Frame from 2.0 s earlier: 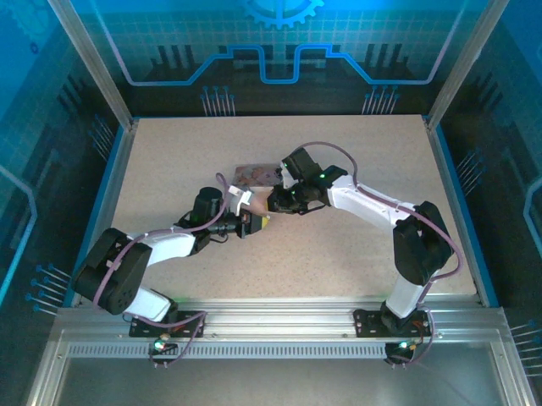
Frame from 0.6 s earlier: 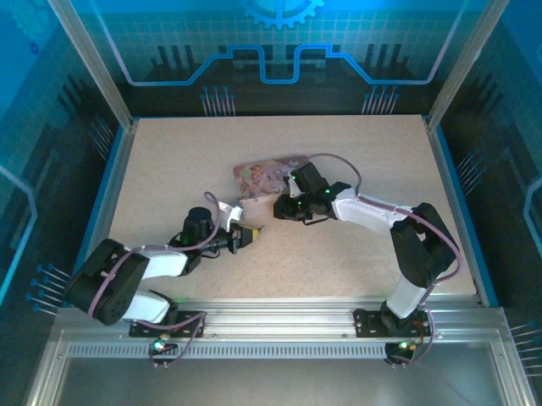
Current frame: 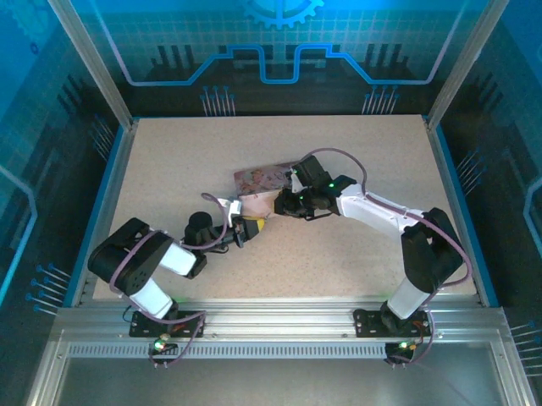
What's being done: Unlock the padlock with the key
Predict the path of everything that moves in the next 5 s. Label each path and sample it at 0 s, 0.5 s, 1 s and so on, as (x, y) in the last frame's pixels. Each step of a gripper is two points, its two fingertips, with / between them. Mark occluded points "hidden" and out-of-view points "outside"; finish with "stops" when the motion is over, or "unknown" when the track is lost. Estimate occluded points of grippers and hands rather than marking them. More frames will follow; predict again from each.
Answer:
robot's left gripper: (263, 221)/(263, 221) (266, 221)/(266, 221) (263, 217)/(263, 217) (265, 218)/(265, 218) (266, 216)/(266, 216) (267, 216)/(267, 216) (266, 215)/(266, 215) (266, 214)/(266, 214) (266, 215)/(266, 215) (257, 232)/(257, 232) (252, 224)/(252, 224)

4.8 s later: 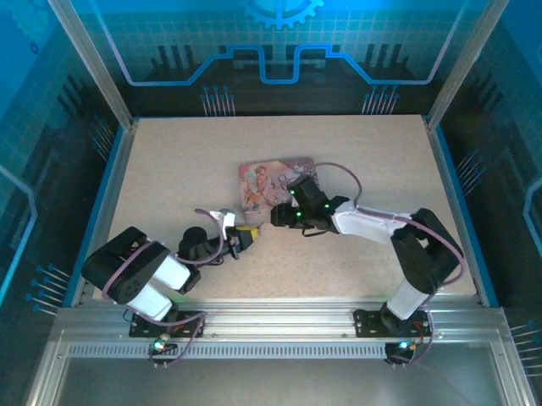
small silver keys: (261, 226) (259, 220) (258, 223) (258, 222) (258, 221) (258, 222) (258, 223) (257, 226) (250, 231) (243, 236) (241, 238)
robot's left gripper: (256, 230)/(256, 230) (255, 220)/(255, 220) (255, 224)/(255, 224) (255, 219)/(255, 224) (255, 220)/(255, 223) (256, 220)/(256, 220) (257, 219)/(257, 221) (256, 220)/(256, 220) (247, 225)/(247, 225) (239, 234)/(239, 234) (238, 237)/(238, 237)
robot's right gripper: (274, 218)/(289, 219) (260, 217)/(267, 213) (259, 215)/(259, 215) (259, 214)/(259, 214) (259, 212)/(259, 212) (258, 212)/(258, 212) (259, 210)/(259, 210) (258, 211)/(261, 209) (274, 226)/(291, 222) (278, 224)/(293, 222) (276, 219)/(290, 218)

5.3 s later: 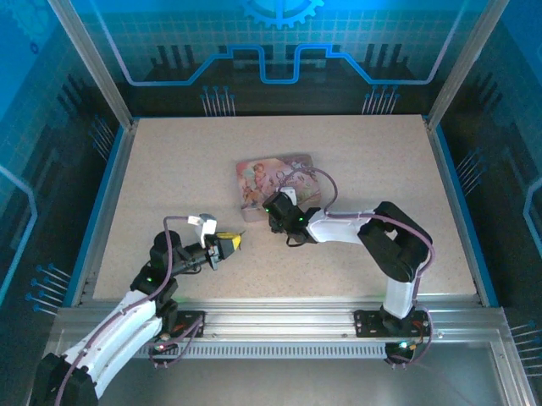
pink illustrated tin box: (277, 187) (276, 188) (271, 188) stops
small silver keys: (241, 239) (243, 239) (251, 233) (259, 227) (263, 223) stops
robot's left gripper: (238, 238)/(238, 238) (240, 239)/(240, 239) (252, 231)/(252, 231) (259, 222)/(259, 222) (260, 220)/(260, 220) stops
robot's right gripper: (277, 216)/(284, 216) (275, 214)/(279, 213) (273, 211)/(277, 211) (267, 209)/(271, 210) stops

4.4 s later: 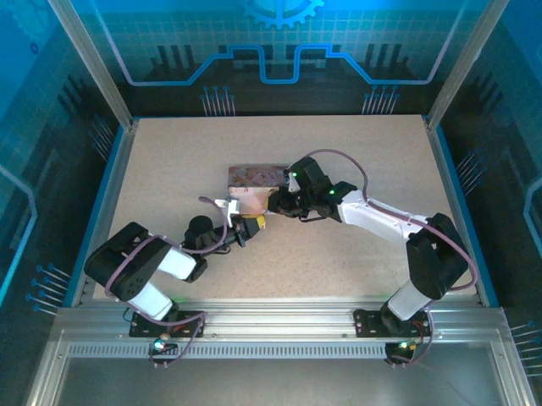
small blue padlock: (268, 209) (268, 209) (268, 210) (267, 210) (267, 210) (266, 210) (266, 211) (269, 220) (274, 229) stops
small silver keys: (265, 220) (265, 221) (266, 222) (266, 223) (265, 223) (266, 223) (266, 222) (267, 231) (267, 238) (270, 241) (272, 242)
robot's left gripper: (263, 218)/(263, 218) (262, 218)/(262, 218) (263, 219)/(263, 219) (264, 219)/(264, 219) (263, 219)/(263, 219) (264, 218)/(264, 218) (264, 215)/(264, 215) (266, 227)/(266, 227) (265, 233)/(265, 233) (270, 238)/(270, 238) (272, 240)/(272, 240)
robot's right gripper: (268, 207)/(272, 208) (268, 207)/(271, 208) (268, 207)/(271, 208) (268, 208)/(271, 209) (268, 208)/(271, 209) (267, 208)/(270, 208) (267, 209)/(269, 209) (263, 219)/(274, 221) (275, 215)/(289, 219) (279, 228)/(290, 234) (275, 224)/(277, 226)

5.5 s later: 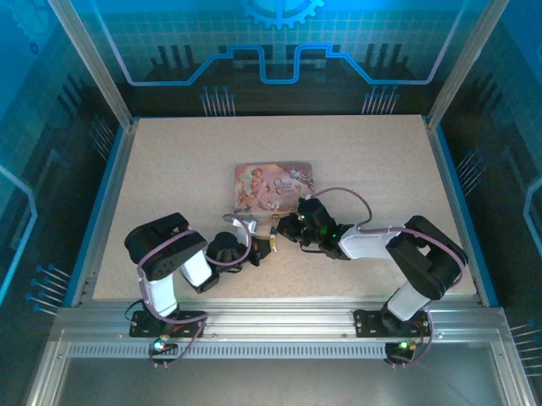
pink illustrated tin box: (274, 192) (274, 193) (274, 193) (276, 195) (282, 197) (289, 200) (294, 202) (297, 202) (300, 205) stops
small blue padlock: (274, 229) (274, 232) (275, 233) (277, 233) hidden hidden hidden hidden (327, 227) stops
small silver keys: (274, 243) (276, 245) (277, 246) (280, 247) (292, 248) (302, 250) (310, 249) (319, 244) (324, 240) stops
robot's left gripper: (272, 241)/(272, 241) (274, 244)/(274, 244) (276, 243)/(276, 243) (275, 243)/(279, 245) (267, 237)/(274, 240) (253, 210)/(264, 217) (249, 176)/(264, 180) (260, 187)/(273, 190) (259, 197)/(271, 200) (260, 205)/(272, 209) (258, 212)/(270, 216)
robot's right gripper: (278, 226)/(278, 226) (275, 227)/(278, 229) (273, 232)/(278, 234) (281, 236)/(282, 236) (297, 238)/(297, 238) (306, 236)/(307, 236) (313, 238)/(313, 238) (323, 232)/(323, 232) (326, 234)/(326, 234) (327, 231)/(328, 232) (325, 229)/(327, 231)

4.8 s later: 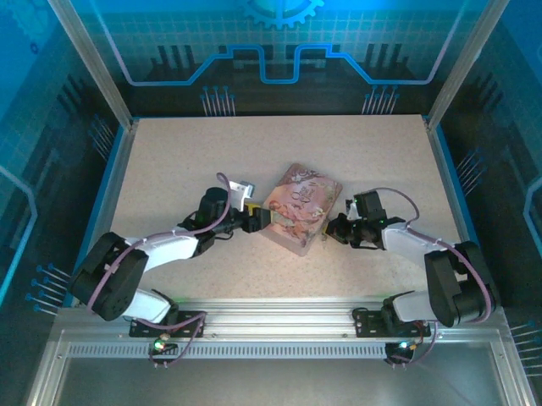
pink illustrated tin box: (300, 208) (299, 208) (298, 208) (297, 207) (293, 204) (289, 200) stops
small blue padlock: (325, 227) (324, 227) (322, 227) (320, 227) (316, 225) (312, 223) (314, 222) (318, 220) (317, 218) (317, 214) (317, 210)
small silver keys: (324, 238) (323, 239) (322, 241) (320, 240) (315, 236) (309, 232) (308, 233) (313, 231) (312, 230) (313, 225) (312, 220)
robot's left gripper: (260, 209)/(272, 213) (254, 215)/(267, 219) (257, 216)/(269, 222) (270, 208)/(283, 215) (272, 211)/(284, 218) (270, 211)/(283, 217) (267, 206)/(280, 213) stops
robot's right gripper: (327, 232)/(327, 232) (325, 230)/(327, 232) (331, 230)/(337, 234) (321, 230)/(330, 234) (309, 221)/(317, 223) (312, 221)/(315, 222) (315, 227)/(316, 227) (321, 227)/(321, 227) (318, 226)/(318, 226) (316, 221)/(316, 221) (316, 216)/(316, 216)

